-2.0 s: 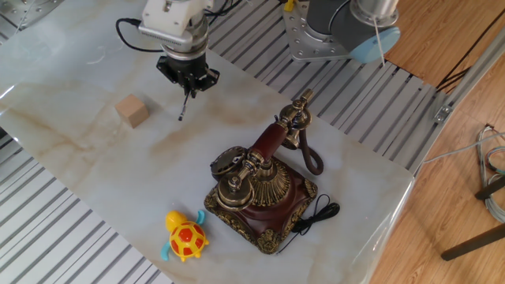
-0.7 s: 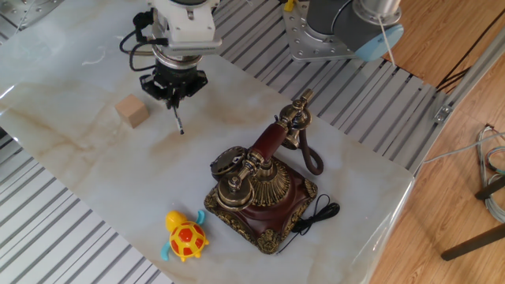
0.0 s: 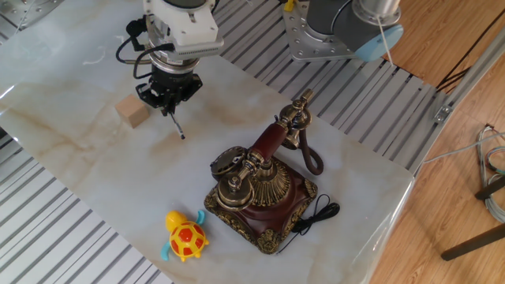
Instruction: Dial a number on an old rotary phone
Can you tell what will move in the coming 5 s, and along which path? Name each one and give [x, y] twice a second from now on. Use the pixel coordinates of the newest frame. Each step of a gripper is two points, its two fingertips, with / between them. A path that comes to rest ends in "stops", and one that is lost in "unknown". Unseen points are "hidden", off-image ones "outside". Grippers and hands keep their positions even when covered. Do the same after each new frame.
slim silver and black pen: [171, 114] [168, 113] [165, 113] [161, 114] [156, 115] [151, 117] [147, 121] [144, 125] [142, 127] [142, 123] [142, 121]
gripper: [167, 112]/[167, 112] [175, 114]/[174, 114] [162, 114]/[161, 114] [162, 110]/[161, 110] [154, 111]/[153, 111] [148, 115]/[147, 115] [149, 114]/[148, 114] [141, 124]/[140, 124] [138, 128]/[138, 129] [139, 124]/[138, 124] [140, 123]/[139, 123]

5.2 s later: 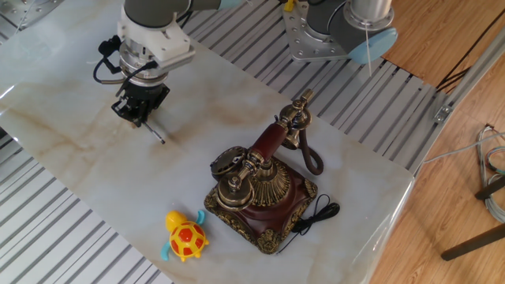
gripper: [140, 123]/[140, 123] [141, 124]/[140, 124] [147, 121]/[134, 127] [148, 120]/[134, 127] [149, 120]/[134, 127] [148, 118]/[132, 126] [150, 114]/[128, 124] [155, 118]/[130, 125] [165, 120]/[140, 123] [168, 118]/[142, 121] [166, 113]/[141, 116]

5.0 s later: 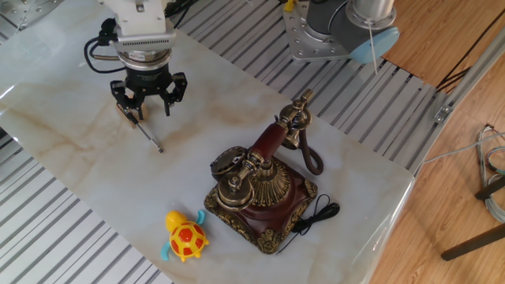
gripper: [166, 113]/[141, 116] [167, 109]/[140, 114] [157, 109]/[132, 116] [153, 110]/[128, 117] [141, 109]/[116, 118] [139, 111]/[114, 120] [140, 110]/[115, 119] [137, 115]/[114, 125] [141, 116]/[119, 126] [143, 116]/[123, 125] [145, 116]/[126, 126]

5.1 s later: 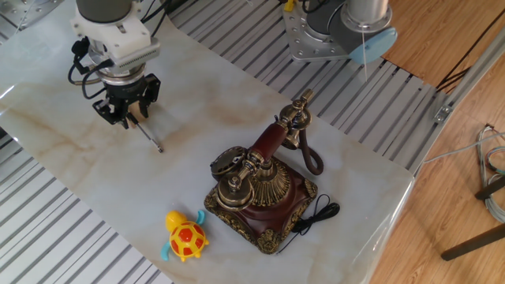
slim silver and black pen: [140, 128] [140, 128] [140, 128] [140, 128] [140, 128] [141, 127] [143, 127] [145, 125] [148, 121] [151, 118] [156, 116]
gripper: [144, 116]/[125, 126] [145, 118]/[127, 128] [147, 121]/[129, 131] [150, 120]/[132, 131] [147, 122]/[130, 132] [148, 123]/[131, 134] [142, 131]/[142, 131] [145, 130]/[144, 130] [146, 118]/[146, 118] [144, 119]/[144, 119] [156, 116]/[156, 117]

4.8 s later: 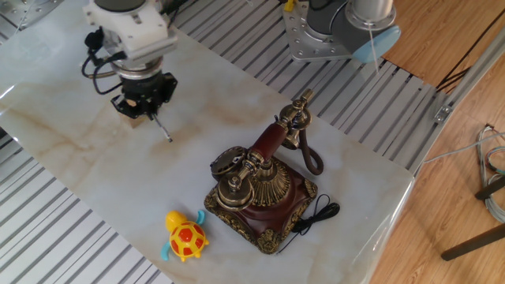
slim silver and black pen: [153, 115] [161, 117] [168, 120] [174, 122] [179, 124] [190, 128] [199, 132] [200, 134] [201, 136] [207, 134] [213, 135]
gripper: [151, 117]/[150, 118] [160, 117]/[160, 117] [167, 121]/[166, 121] [171, 123]/[170, 123] [178, 124]/[177, 125] [183, 125]/[183, 125] [196, 133]/[195, 133] [196, 134]/[196, 135] [198, 137]/[198, 137] [203, 135]/[203, 135] [209, 135]/[209, 135]

